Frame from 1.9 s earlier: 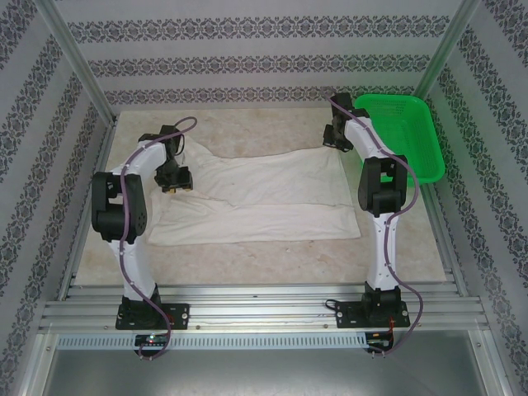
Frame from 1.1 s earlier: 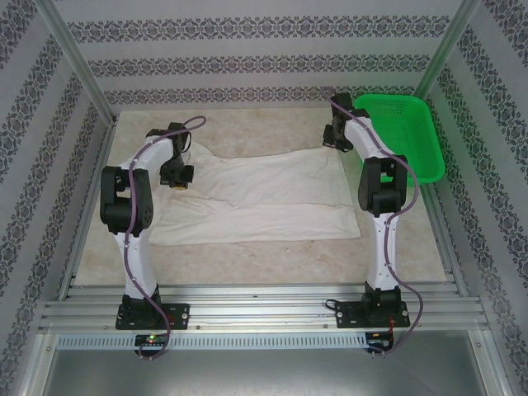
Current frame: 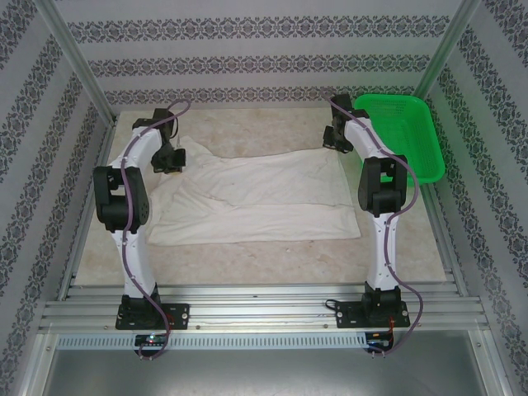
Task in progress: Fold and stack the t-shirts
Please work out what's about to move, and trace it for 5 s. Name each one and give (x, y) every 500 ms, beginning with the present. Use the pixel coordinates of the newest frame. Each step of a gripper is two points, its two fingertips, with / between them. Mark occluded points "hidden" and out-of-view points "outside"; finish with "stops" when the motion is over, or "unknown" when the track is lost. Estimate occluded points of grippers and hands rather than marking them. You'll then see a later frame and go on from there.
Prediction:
robot's left gripper: (176, 173)/(176, 173) (183, 169)/(191, 169) (211, 181)/(220, 185) (206, 194)/(216, 197) (205, 197)/(217, 198) (205, 199)/(217, 198) (210, 198)/(217, 198) (216, 189)/(216, 189) (218, 183)/(218, 183) (216, 180)/(228, 178) (190, 145)/(206, 139)
robot's right gripper: (334, 146)/(337, 147) (334, 147)/(337, 147) (334, 149)/(336, 150) (336, 153)/(339, 154) stops

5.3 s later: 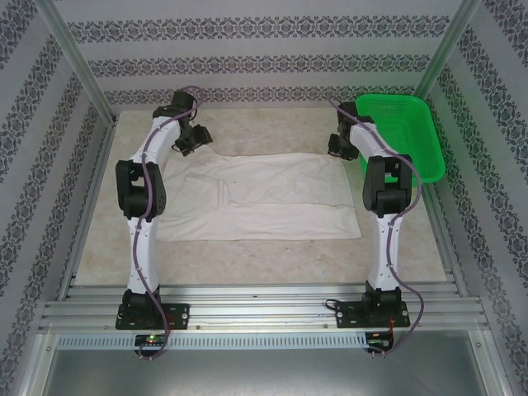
white t-shirt: (252, 196) (252, 196) (252, 196) (252, 196) (252, 197) (253, 200) (253, 205) stops
robot's left gripper: (193, 151)/(206, 144) (203, 172)/(213, 162) (206, 163)/(211, 157) (210, 157)/(210, 157) (207, 140)/(207, 140) (209, 164)/(209, 164) (204, 174)/(205, 174) (202, 190)/(202, 189) (200, 193)/(200, 193) (197, 195)/(197, 195) (196, 201)/(196, 200)
robot's right gripper: (338, 155)/(341, 156) (338, 155)/(341, 155) (338, 155)/(341, 155) (338, 154)/(341, 155) (340, 152)/(342, 153) (343, 153)/(346, 154) (345, 168)/(348, 169) (342, 182)/(346, 182) (345, 186)/(349, 186) (347, 191)/(350, 192) (347, 195)/(349, 195)

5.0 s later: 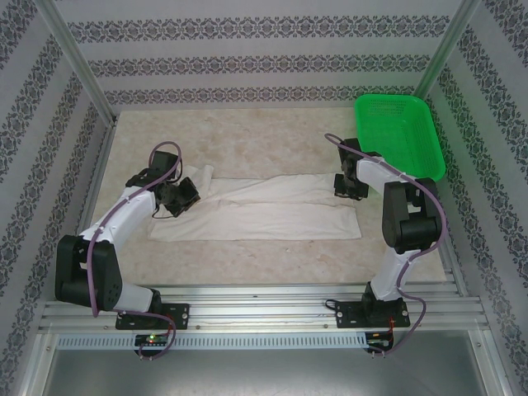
robot's left gripper: (196, 201)/(196, 200) (195, 201)/(195, 201) (196, 201)/(196, 201) (195, 202)/(195, 202) (195, 204)/(195, 204) (180, 192)/(193, 181) (190, 178)/(199, 168) (191, 178)/(201, 170) (191, 182)/(201, 174) (194, 181)/(200, 176) (198, 173)/(198, 173)
robot's right gripper: (347, 195)/(349, 195) (348, 193)/(355, 195) (339, 194)/(348, 196) (343, 194)/(343, 194) (344, 200)/(348, 201) (334, 186)/(356, 190) (306, 177)/(334, 178) (305, 179)/(332, 180) (305, 179)/(332, 179) (305, 179)/(333, 179) (313, 180)/(341, 184)

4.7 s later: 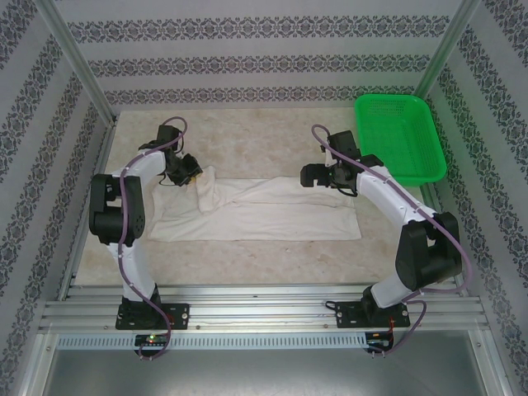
robot's left gripper: (196, 177)/(199, 175) (197, 175)/(197, 175) (192, 192)/(192, 192) (182, 211)/(182, 211) (179, 231)/(179, 231) (180, 222)/(180, 222) (167, 225)/(179, 213) (206, 214)/(221, 213) (212, 219)/(222, 221) (209, 217)/(217, 219) (211, 219)/(214, 220)
robot's right gripper: (307, 179)/(334, 180) (315, 182)/(342, 187) (314, 184)/(341, 189) (311, 185)/(337, 191) (310, 185)/(336, 191) (309, 186)/(334, 192) (309, 186)/(334, 192) (310, 185)/(336, 191) stops

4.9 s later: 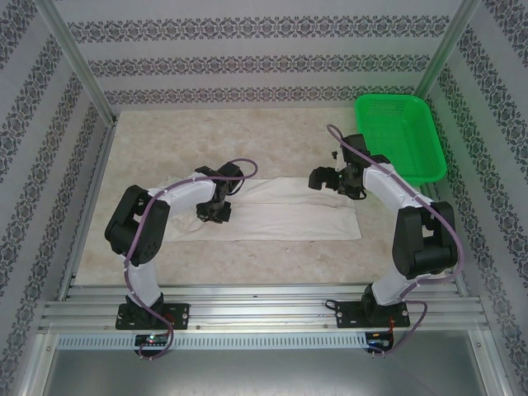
white t-shirt: (254, 210) (254, 210) (254, 210) (254, 210) (254, 210) (254, 210) (249, 203) (245, 196) (241, 200) stops
robot's left gripper: (210, 219)/(215, 220) (213, 219)/(213, 219) (220, 218)/(220, 218) (231, 224)/(231, 224) (218, 218)/(235, 218) (170, 208)/(188, 201) (162, 198)/(178, 192) (167, 168)/(181, 163) (180, 147)/(194, 141) (192, 135)/(202, 124) (155, 112)/(173, 101)
robot's right gripper: (314, 185)/(339, 191) (314, 185)/(339, 191) (314, 185)/(339, 191) (314, 185)/(339, 191) (313, 185)/(338, 191) (307, 198)/(334, 202) (305, 209)/(332, 213) (288, 222)/(315, 219) (261, 242)/(289, 241) (251, 235)/(280, 240) (268, 198)/(294, 201)

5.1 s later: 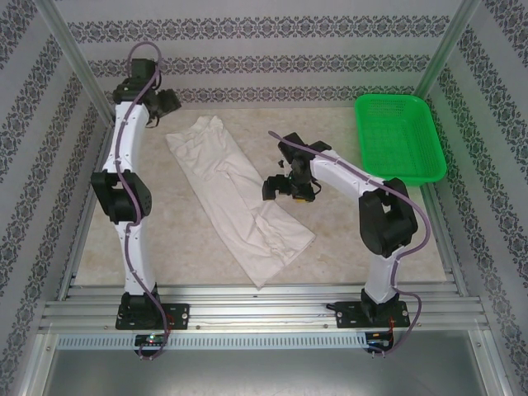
white t-shirt: (239, 201) (240, 201) (242, 199) (243, 193) stops
robot's left gripper: (153, 116)/(172, 106) (188, 159)/(203, 153) (198, 144)/(211, 137) (210, 133)/(219, 125) (212, 129)/(220, 120) (215, 121)/(227, 104) (184, 106)/(209, 91) (153, 221)/(180, 208) (153, 250)/(179, 236) (171, 258)/(198, 248) (207, 272)/(228, 263)
robot's right gripper: (269, 200)/(296, 201) (274, 218)/(301, 218) (274, 223)/(297, 230) (281, 232)/(289, 236) (275, 237)/(284, 242) (273, 245)/(294, 254) (263, 233)/(282, 237) (234, 238)/(242, 239) (234, 248)/(240, 249) (252, 253)/(260, 254) (255, 253)/(263, 253)

